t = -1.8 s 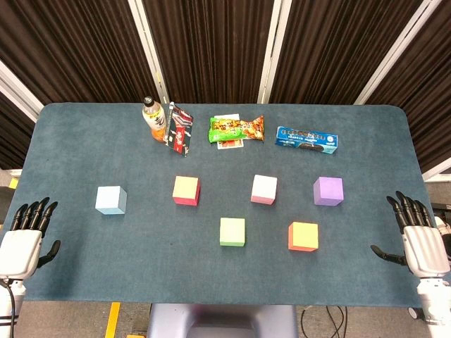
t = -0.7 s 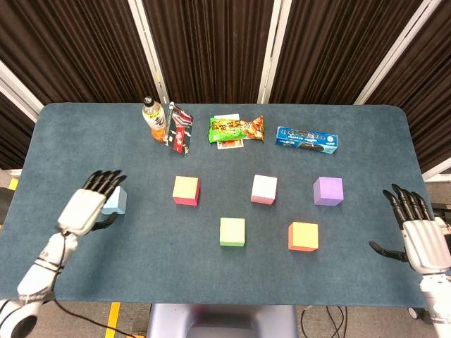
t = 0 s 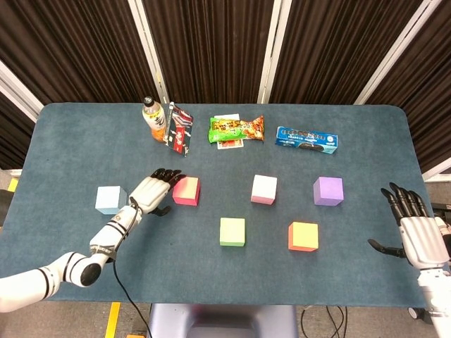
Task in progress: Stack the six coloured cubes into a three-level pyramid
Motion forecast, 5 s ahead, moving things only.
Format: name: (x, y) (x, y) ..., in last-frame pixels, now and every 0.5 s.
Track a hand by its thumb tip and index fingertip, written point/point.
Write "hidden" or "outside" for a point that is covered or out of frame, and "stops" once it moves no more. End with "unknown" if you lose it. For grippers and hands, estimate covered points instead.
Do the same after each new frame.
red cube: (186, 191) (187, 191) (192, 191) stops
pink cube: (264, 189) (264, 189) (264, 189) (264, 189) (264, 189) (264, 189) (264, 189) (256, 189) (237, 190) (224, 191) (218, 191)
left robot hand: (169, 207)/(185, 175) (181, 202)/(194, 172) (192, 200)/(202, 174) (195, 202)/(207, 172) (186, 201)/(199, 167) (157, 201)/(166, 164) (150, 203)/(158, 165) (145, 203)/(151, 165) (140, 204)/(145, 164) stops
right robot hand: (369, 240)/(382, 189) (371, 240)/(384, 189) (365, 236)/(376, 185) (353, 235)/(359, 184) (322, 223)/(321, 172) (283, 207)/(277, 166) (269, 204)/(266, 171) (258, 201)/(255, 172) (239, 201)/(236, 173) (226, 202)/(223, 175) (220, 202)/(217, 175)

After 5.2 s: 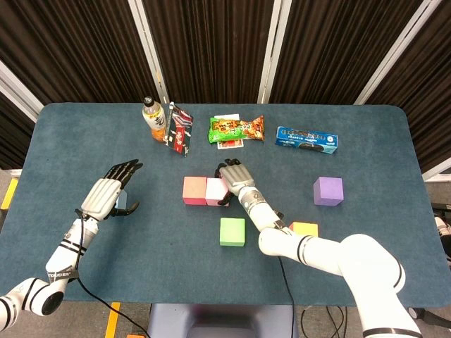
purple cube: (328, 192) (328, 192) (328, 192) (328, 192) (328, 192) (326, 192) (280, 183) (253, 189) (241, 191) stops
left robot hand: (137, 203)/(142, 164) (137, 202)/(142, 164) (136, 204)/(141, 165) (140, 206)/(145, 166) (143, 208)/(149, 169) (139, 207)/(143, 168) (131, 206)/(134, 165) (128, 207)/(129, 167) stops
right robot hand: (219, 203)/(216, 175) (218, 204)/(211, 174) (230, 201)/(223, 161) (297, 193)/(298, 152) (333, 205)/(332, 168) (323, 202)/(326, 175) (280, 195)/(279, 166) (252, 200)/(251, 171) (239, 202)/(238, 174) (239, 204)/(236, 170) (253, 198)/(249, 159)

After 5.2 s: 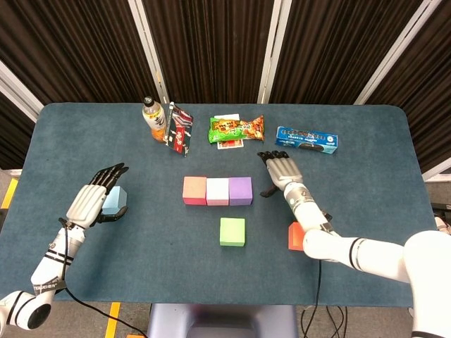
left robot hand: (126, 207)/(128, 168) (126, 207)/(128, 168) (127, 207)/(129, 168) (144, 205)/(150, 167) (165, 201)/(176, 165) (178, 204)/(188, 170) (186, 204)/(195, 172) (189, 201)/(196, 175) stops
right robot hand: (261, 194)/(258, 154) (254, 194)/(249, 156) (249, 196)/(244, 157) (275, 193)/(273, 151) (307, 189)/(309, 143) (316, 194)/(319, 147) (319, 195)/(321, 149) (320, 196)/(323, 150) (322, 196)/(326, 150) stops

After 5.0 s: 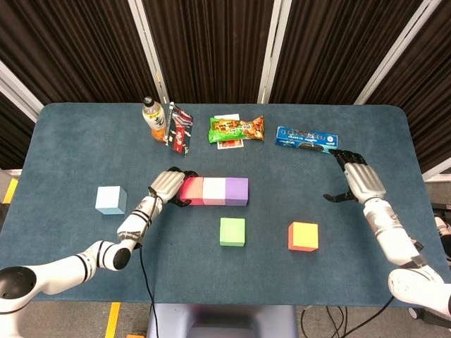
light blue cube: (111, 200) (111, 200) (111, 200) (111, 200) (111, 200) (111, 200) (111, 200) (111, 200) (111, 200) (112, 198) (134, 190)
left robot hand: (190, 201)/(197, 175) (192, 201)/(200, 176) (193, 203)/(203, 173) (189, 202)/(200, 168) (183, 198)/(193, 165) (184, 197)/(194, 164) (165, 193)/(175, 160) (117, 199)/(124, 163) (96, 214)/(101, 177) (104, 210)/(107, 179) (127, 199)/(131, 174)
right robot hand: (324, 196)/(329, 150) (326, 196)/(331, 151) (326, 196)/(332, 151) (328, 195)/(334, 150) (330, 195)/(336, 150) (332, 195)/(340, 151) (339, 197)/(348, 152) (349, 202)/(358, 154) (351, 205)/(360, 157) (347, 206)/(355, 158) (346, 205)/(355, 158)

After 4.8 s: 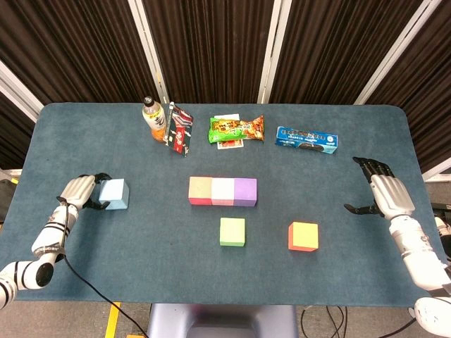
light blue cube: (114, 194) (164, 184) (196, 183) (212, 180) stops
left robot hand: (108, 203)/(111, 179) (155, 194)/(161, 167) (189, 192)/(196, 165) (206, 190)/(212, 161) (206, 191)/(209, 159) (206, 193)/(209, 161) (207, 194)/(209, 160) (207, 194)/(209, 157) (207, 193)/(210, 156) (206, 194)/(210, 157) (203, 197)/(209, 158)
right robot hand: (345, 205)/(353, 158) (348, 205)/(358, 158) (351, 205)/(361, 159) (352, 206)/(362, 159) (353, 206)/(362, 159) stops

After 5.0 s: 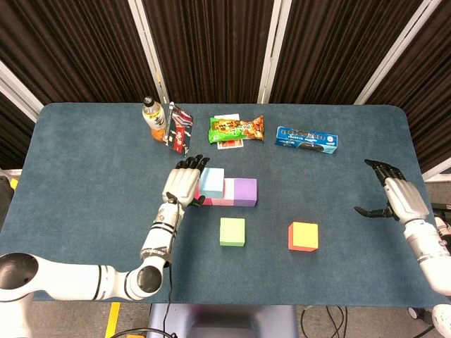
orange cube: (303, 237) (303, 237) (303, 237) (303, 237) (300, 227) (273, 193) (248, 181) (241, 183) stops
left robot hand: (203, 197)/(209, 158) (165, 177)/(168, 134) (129, 176)/(130, 133) (109, 196)/(110, 154) (104, 200)/(104, 157) (101, 203)/(101, 161) (102, 212)/(102, 170) (102, 215)/(102, 173) (103, 217)/(103, 175) stops
right robot hand: (355, 208)/(365, 161) (335, 243)/(334, 196) (314, 251)/(312, 212) (309, 250)/(308, 219) (303, 241)/(304, 211) (277, 204)/(276, 174) (251, 191)/(250, 163) (244, 193)/(242, 165) stops

